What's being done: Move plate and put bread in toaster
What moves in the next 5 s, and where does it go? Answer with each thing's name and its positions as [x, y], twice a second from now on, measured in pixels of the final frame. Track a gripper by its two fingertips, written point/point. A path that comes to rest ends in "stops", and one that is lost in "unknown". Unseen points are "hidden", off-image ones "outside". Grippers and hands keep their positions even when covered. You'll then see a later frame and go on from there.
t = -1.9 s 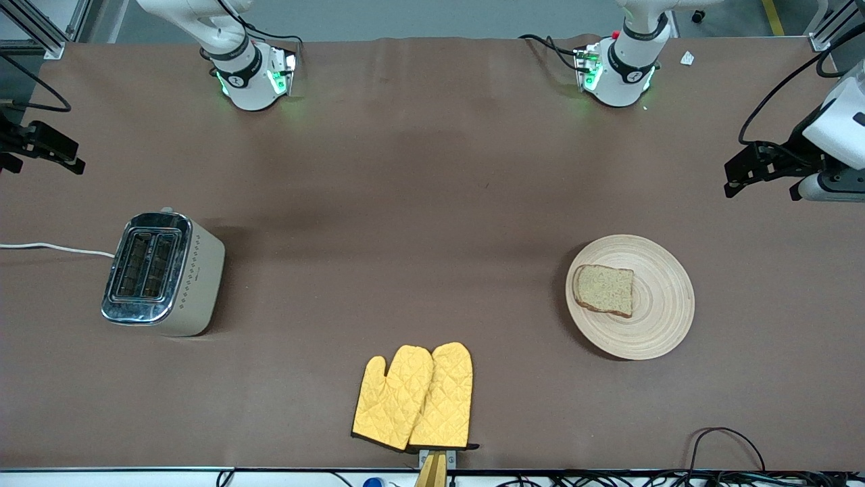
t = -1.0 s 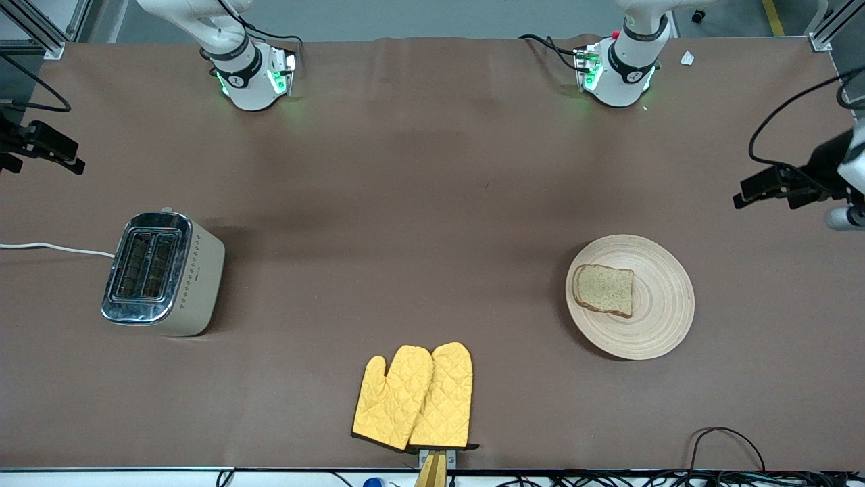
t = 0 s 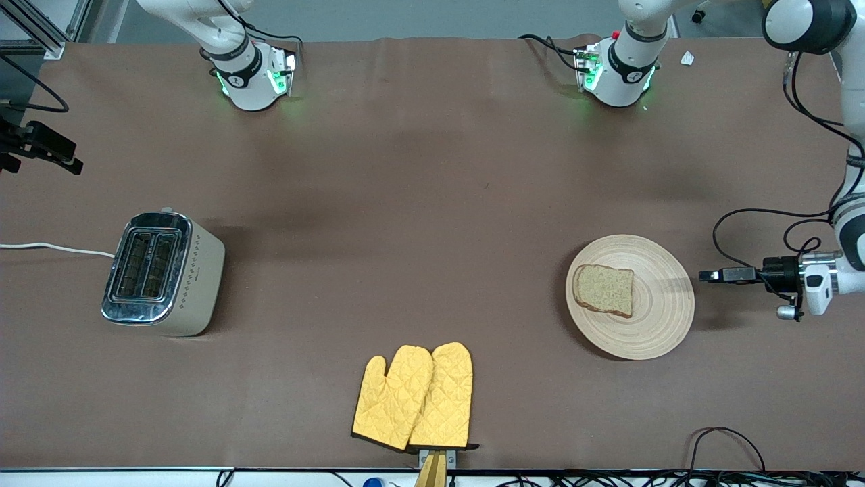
round wooden plate: [630, 296] [630, 296] [629, 297] [592, 299] [524, 302] [449, 303] [391, 300] [372, 298] stops
slice of bread: [604, 289] [604, 289] [603, 290] [566, 292] [500, 294] [425, 295] [368, 293] [350, 293] stops
robot's left gripper: [700, 277]/[708, 279] [677, 286]/[683, 287] [673, 287]/[676, 289] [667, 290]/[668, 291] [594, 295]/[595, 296] [498, 297]/[500, 297] [435, 287]/[437, 288] [417, 285]/[420, 286] [426, 301]/[441, 303] [500, 315]/[518, 318] [592, 309]/[624, 320]
robot's right gripper: [21, 168]/[79, 169] [20, 168]/[78, 169] [63, 172]/[117, 168] [143, 208]/[188, 210] [216, 247]/[254, 249] [266, 260]/[304, 263] [270, 290]/[304, 296] [277, 289]/[311, 296] [304, 279]/[336, 286] [309, 280]/[334, 287] [303, 278]/[328, 285]

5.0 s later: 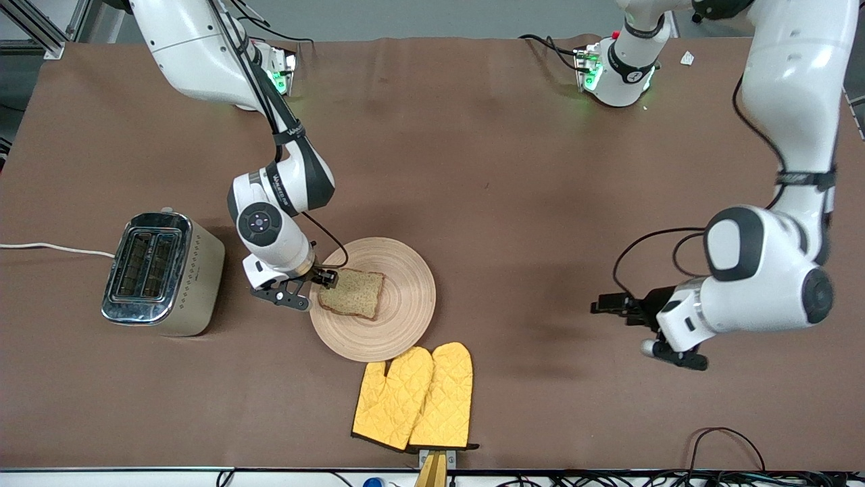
slice of bread: [351, 294] [351, 294] [351, 294] [351, 294] [351, 294] [352, 294] [354, 296] [353, 296] [334, 281] [281, 258] hidden
robot's left gripper: [592, 309]/[624, 320] [671, 279]/[718, 295] [722, 237]/[776, 245] [717, 210]/[772, 217] [706, 209]/[763, 217] [724, 203]/[783, 210] [728, 203]/[787, 209] [734, 204]/[794, 210] stops
robot's right gripper: [303, 278]/[328, 285] [303, 281]/[329, 289] [306, 283]/[331, 291] [313, 283]/[336, 291] [317, 284]/[335, 291] [318, 285]/[332, 291] [324, 288]/[326, 289] [324, 287]/[324, 288] [316, 278]/[317, 278] [240, 248]/[242, 248] [148, 239]/[149, 240]

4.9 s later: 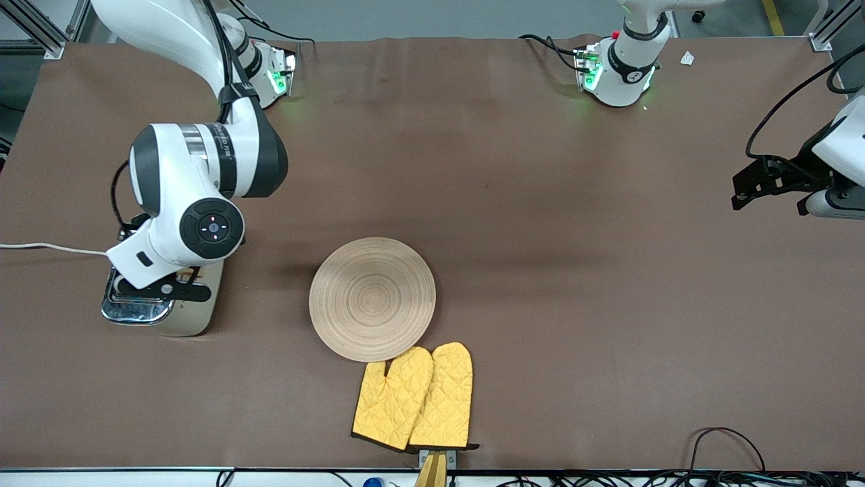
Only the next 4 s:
slice of bread: hidden [139, 240] [135, 249] [136, 255] [140, 261] hidden [150, 271] stops
robot's right gripper: [157, 241]/[159, 241] [116, 244]/[117, 244] [108, 252]/[110, 252] [109, 257]/[111, 257] [117, 261]/[118, 261] [102, 261]/[132, 266] [107, 247]/[162, 259] [90, 210]/[143, 228] [51, 188]/[106, 197]

